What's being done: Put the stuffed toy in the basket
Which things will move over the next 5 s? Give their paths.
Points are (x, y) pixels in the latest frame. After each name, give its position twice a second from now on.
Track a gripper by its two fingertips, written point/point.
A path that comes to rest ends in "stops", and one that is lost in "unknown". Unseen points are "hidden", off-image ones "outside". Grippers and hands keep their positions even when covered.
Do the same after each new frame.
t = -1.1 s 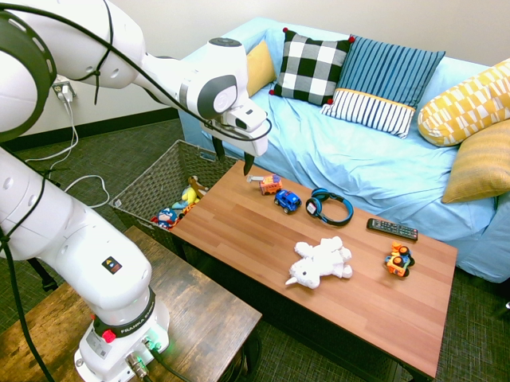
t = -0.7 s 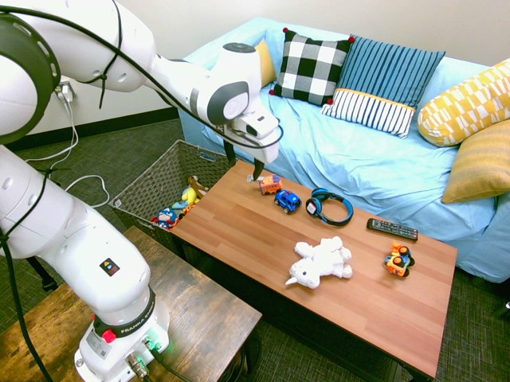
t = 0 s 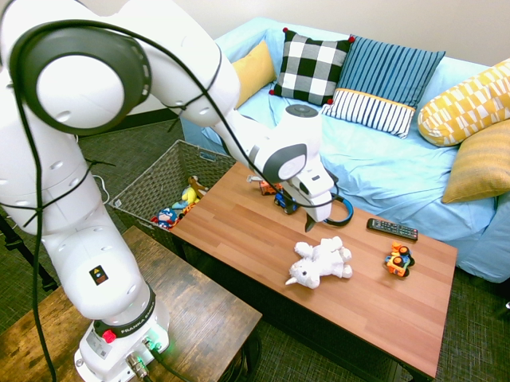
white stuffed unicorn: (321, 263) (321, 263) (321, 263) (321, 263) (320, 262) (317, 250) (306, 218) (267, 168) (233, 135) (209, 144) (185, 153)
gripper: (311, 232)/(295, 214) (319, 255)/(307, 237) (321, 277)/(311, 259) (321, 283)/(313, 264) (318, 277)/(312, 263) (316, 266)/(312, 259) (307, 217)/(305, 214) (274, 162)/(272, 161) (223, 139)/(220, 137) (193, 141)/(191, 140) (183, 158)/(181, 158)

